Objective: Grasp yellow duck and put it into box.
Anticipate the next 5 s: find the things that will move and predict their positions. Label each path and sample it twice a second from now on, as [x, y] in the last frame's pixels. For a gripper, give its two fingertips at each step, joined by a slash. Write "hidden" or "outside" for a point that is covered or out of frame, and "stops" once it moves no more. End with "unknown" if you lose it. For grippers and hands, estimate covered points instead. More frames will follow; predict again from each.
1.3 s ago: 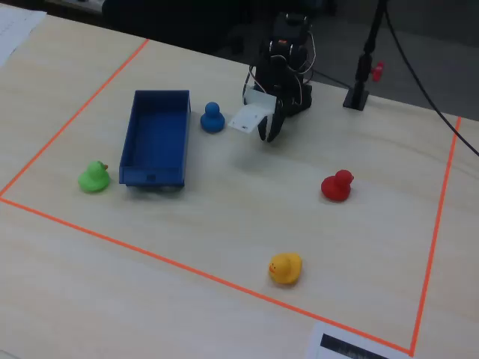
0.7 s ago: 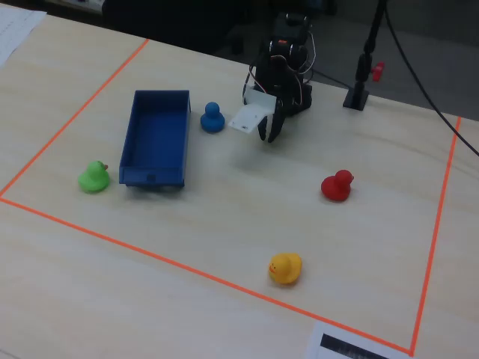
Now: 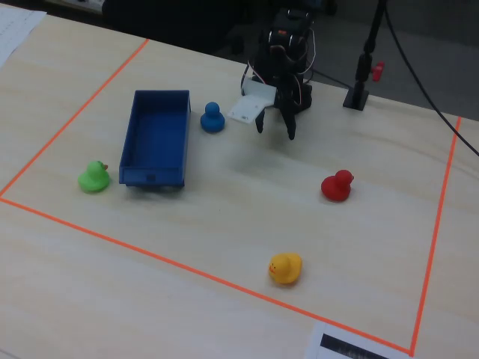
yellow rubber duck: [285, 268] [285, 268] [285, 268] [285, 268] [285, 268] [285, 268] [285, 268] [285, 268] [265, 240] [240, 203] [176, 109]
black robot gripper: [260, 133]/[292, 140] [269, 153]/[311, 157] [278, 172]/[331, 175] [276, 196]/[331, 199] [271, 222]/[326, 225] [266, 248]/[321, 251] [266, 258]/[319, 261] [267, 266]/[318, 269] [249, 238]/[282, 243] [225, 201]/[237, 209] [164, 102]/[170, 113]

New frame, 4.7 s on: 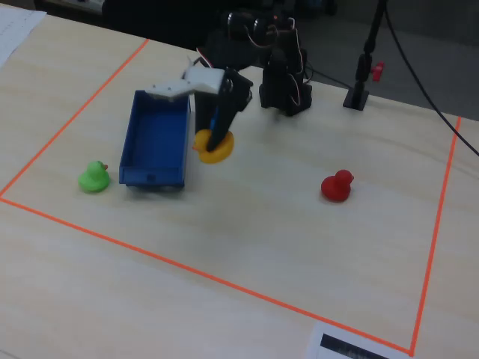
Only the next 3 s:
yellow rubber duck: [214, 146] [164, 101] [164, 121] [169, 139] [167, 141] [165, 142] [164, 143]
black robot gripper: [200, 140]/[209, 151] [152, 94]/[157, 105] [153, 114]/[157, 124] [159, 120]/[167, 137] [196, 129]/[203, 140] [232, 138]/[238, 143] [254, 143]/[260, 144]

